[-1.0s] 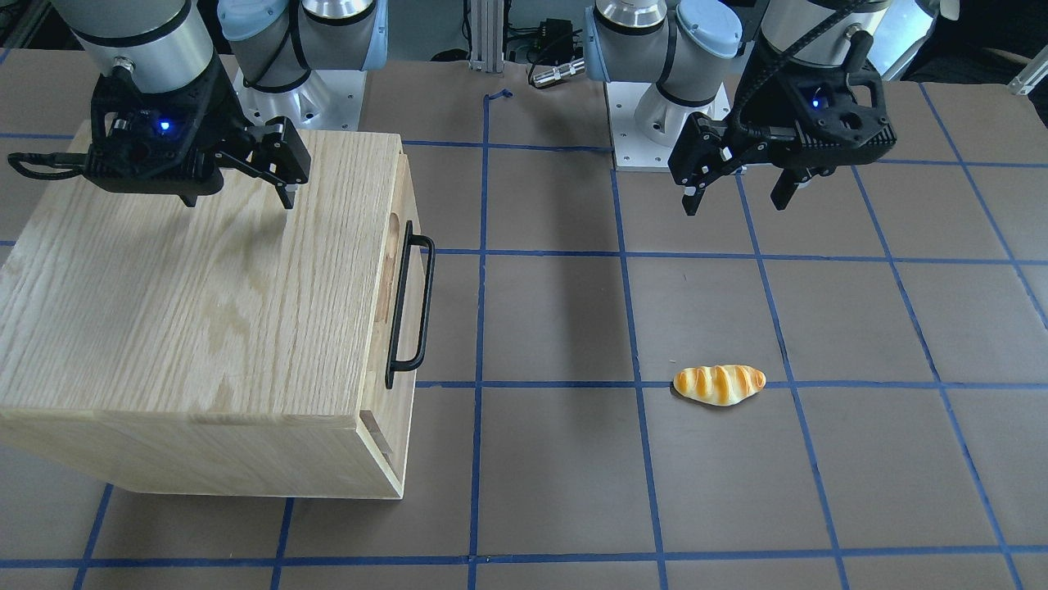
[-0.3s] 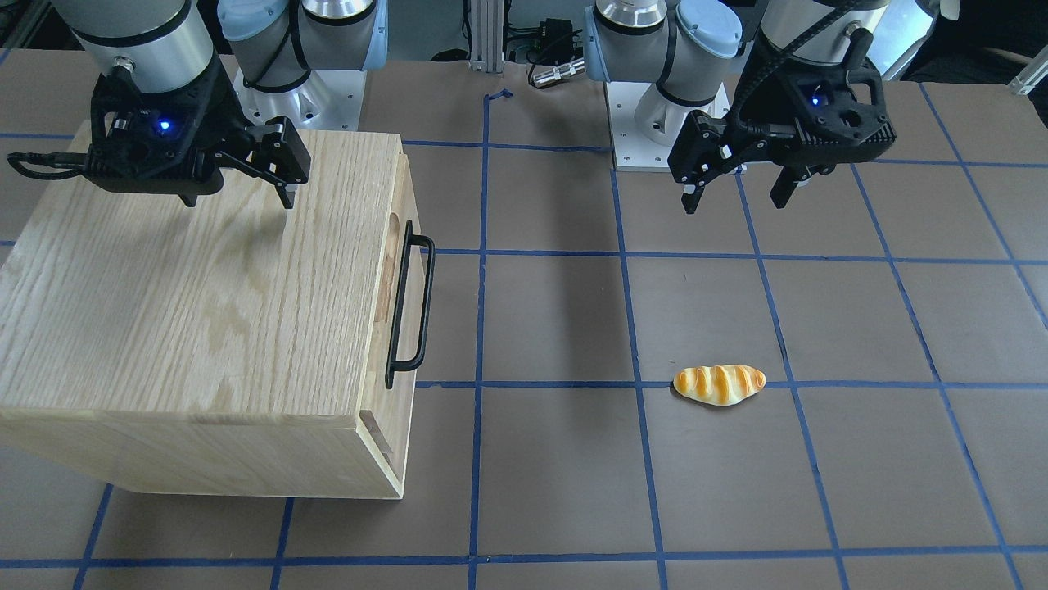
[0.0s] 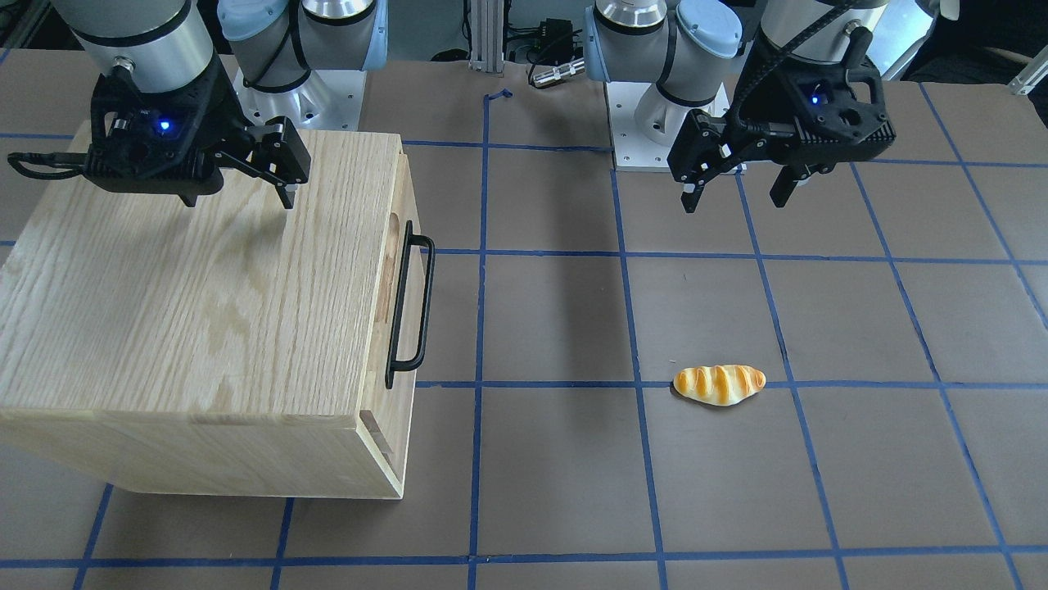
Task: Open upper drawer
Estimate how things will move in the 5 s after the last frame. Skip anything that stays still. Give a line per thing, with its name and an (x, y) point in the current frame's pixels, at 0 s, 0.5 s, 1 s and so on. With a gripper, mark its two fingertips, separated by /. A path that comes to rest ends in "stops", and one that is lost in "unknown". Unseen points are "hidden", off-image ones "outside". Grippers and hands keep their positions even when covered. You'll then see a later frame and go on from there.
wooden upper drawer with black handle: (308, 308) (308, 308) (308, 308) (308, 308) (308, 308) (308, 308) (346, 308) (401, 308) (456, 308) (477, 308) (477, 308)
robot's left gripper: (775, 196)/(692, 204) (773, 194)/(690, 201) (702, 227)/(622, 226) (570, 279)/(496, 262) (512, 297)/(443, 274) (490, 310)/(423, 283) (505, 319)/(439, 293) (580, 338)/(514, 318) (668, 318)/(600, 305) (742, 255)/(666, 248) (768, 213)/(686, 208)

